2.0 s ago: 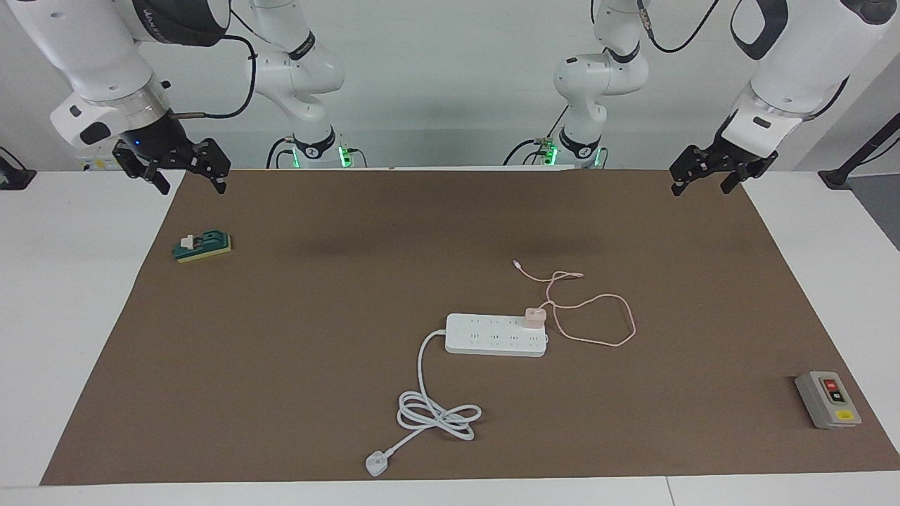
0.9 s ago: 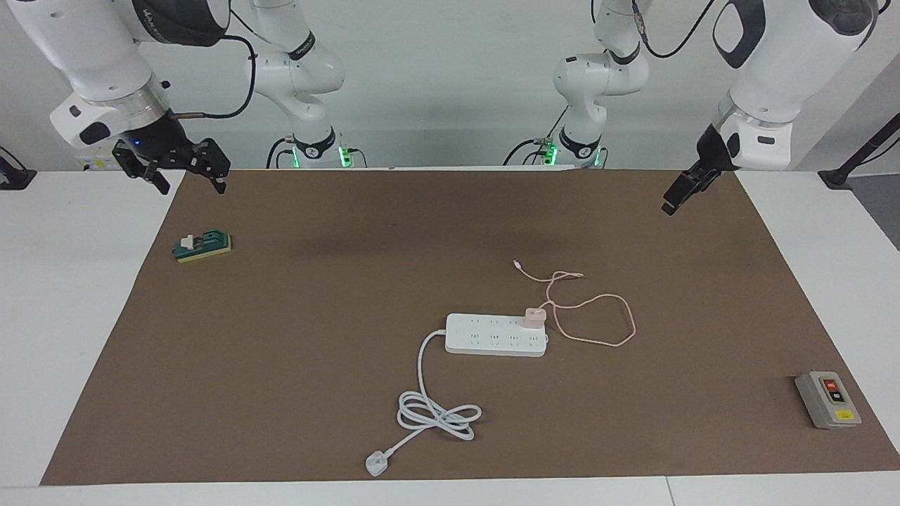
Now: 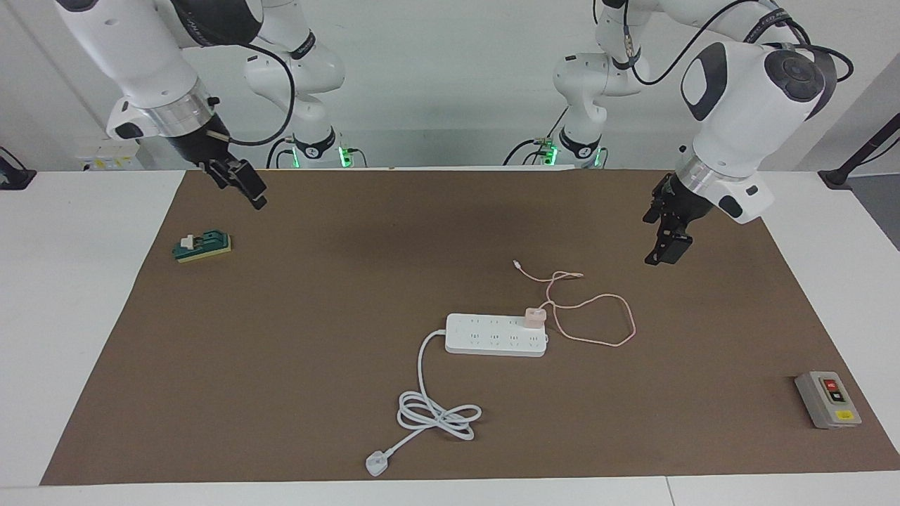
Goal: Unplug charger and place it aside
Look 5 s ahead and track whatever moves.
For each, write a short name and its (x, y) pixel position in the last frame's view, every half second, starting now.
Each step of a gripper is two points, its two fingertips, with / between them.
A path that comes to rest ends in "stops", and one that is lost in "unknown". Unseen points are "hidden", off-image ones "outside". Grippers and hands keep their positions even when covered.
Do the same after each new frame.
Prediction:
robot's left gripper: (653, 261)/(650, 223) (638, 274)/(632, 235) (628, 276)/(623, 237) (624, 280)/(617, 241) (626, 288)/(616, 248) (614, 289)/(605, 250) (613, 289)/(603, 250) (613, 294)/(603, 255) (605, 304)/(594, 264) (600, 307)/(588, 267) (594, 314)/(582, 274)
robot's right gripper: (229, 185)/(262, 204) (299, 194)/(307, 226) (365, 224)/(358, 262) (394, 256)/(383, 296) (408, 269)/(400, 308) (431, 289)/(413, 326) (446, 277)/(444, 315) (446, 295)/(449, 332) (449, 303)/(455, 339) (456, 307)/(461, 343) (459, 309)/(464, 344)

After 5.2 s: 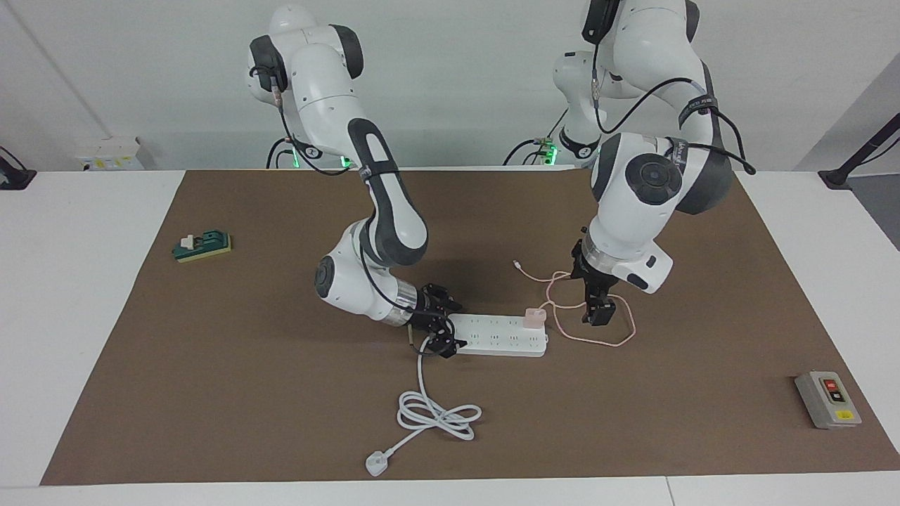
robot's left gripper: (589, 319)/(577, 279) (589, 322)/(577, 282) (586, 328)/(574, 288) (583, 328)/(571, 288) (567, 330)/(556, 291) (554, 328)/(543, 289) (547, 334)/(537, 295) (537, 336)/(528, 298) stops

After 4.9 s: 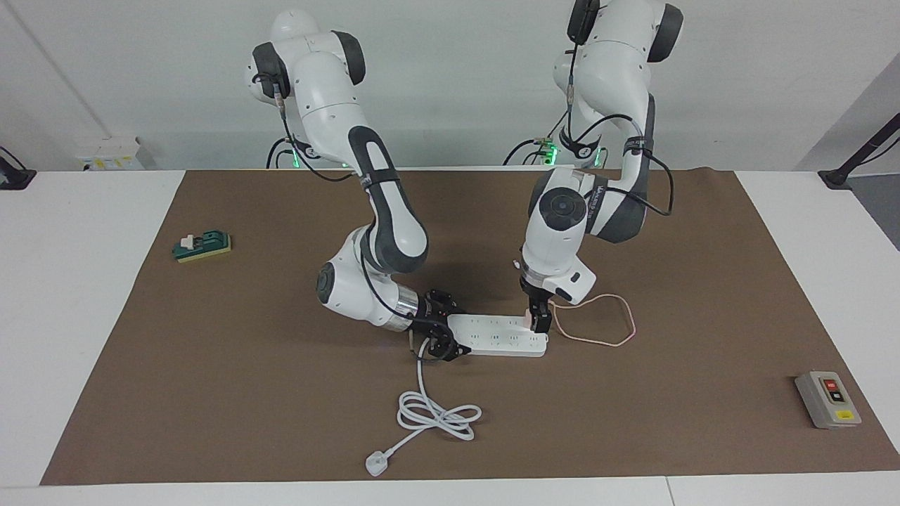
pink charger with cable: (534, 318) (534, 318) (534, 318) (534, 318) (534, 318) (547, 297) (562, 292) (613, 270) (679, 250) (703, 237) (709, 222)
robot's left gripper: (536, 329)/(529, 293) (536, 330)/(529, 295) (536, 326)/(533, 311) (536, 325)/(534, 313) (536, 324)/(534, 312) (549, 302)/(549, 289) (557, 298)/(560, 285) (608, 273)/(617, 263) (676, 249)/(690, 244) (688, 248)/(703, 245) (720, 205)/(735, 202)
robot's right gripper: (463, 316)/(467, 350) (463, 316)/(468, 350) (463, 316)/(468, 349) (463, 316)/(468, 350) (463, 316)/(468, 350) (463, 316)/(468, 350) (462, 317)/(467, 351) (463, 311)/(471, 344) (431, 308)/(446, 337) (347, 284)/(367, 310) (266, 242)/(289, 267)

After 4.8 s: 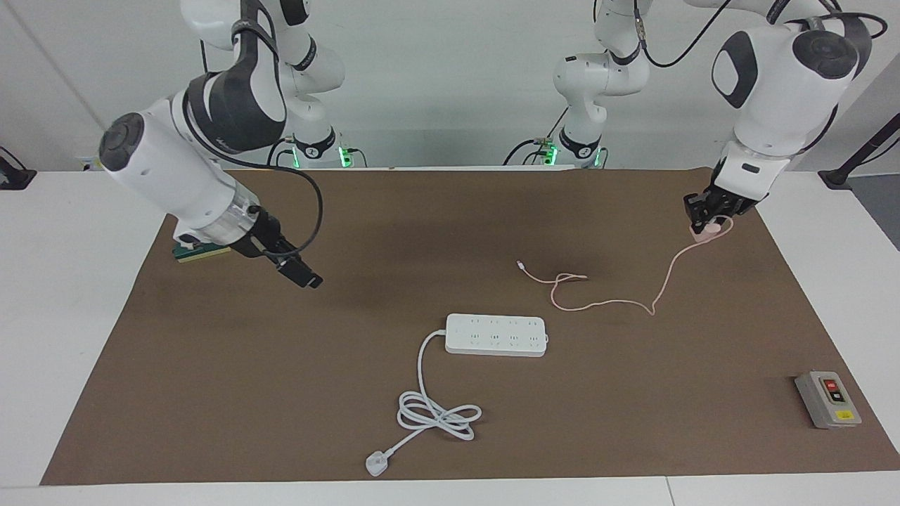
pink charger with cable: (706, 229) (712, 213) (698, 215) (683, 231) (680, 258) (674, 271) (668, 278) (670, 284) stops
robot's left gripper: (698, 229)/(714, 226) (730, 183)/(746, 180) (680, 219)/(693, 219) (680, 226)/(691, 230) (678, 256)/(685, 260) (674, 269)/(679, 274) (671, 264)/(685, 277) (689, 254)/(708, 268) (724, 222)/(752, 227) (732, 179)/(772, 171) (716, 179)/(759, 170)
robot's right gripper: (296, 255)/(318, 282) (250, 238)/(280, 258) (224, 223)/(265, 231) (229, 189)/(274, 190) (200, 196)/(249, 195) (196, 211)/(247, 210) (179, 211)/(229, 211) stops

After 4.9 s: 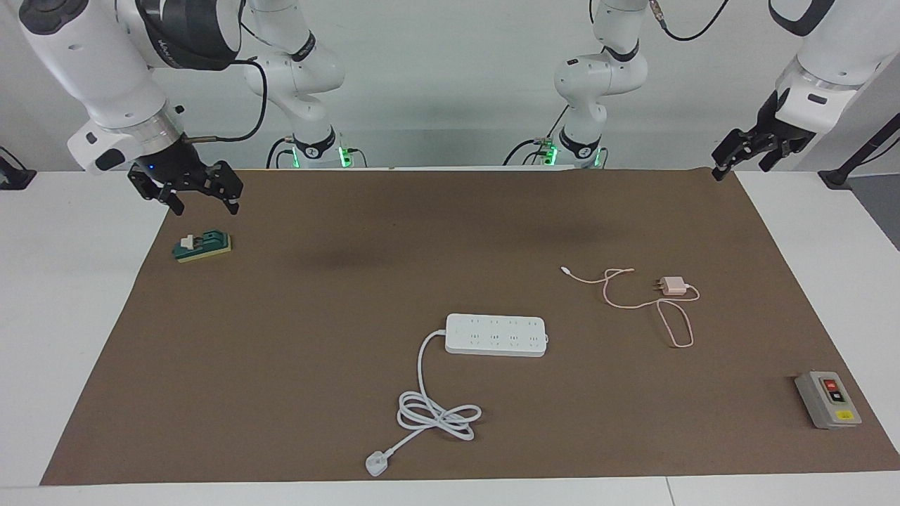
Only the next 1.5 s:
robot's left gripper: (719, 176)/(763, 168) (706, 183)/(751, 175) (685, 190)/(731, 185) (685, 205)/(732, 202)

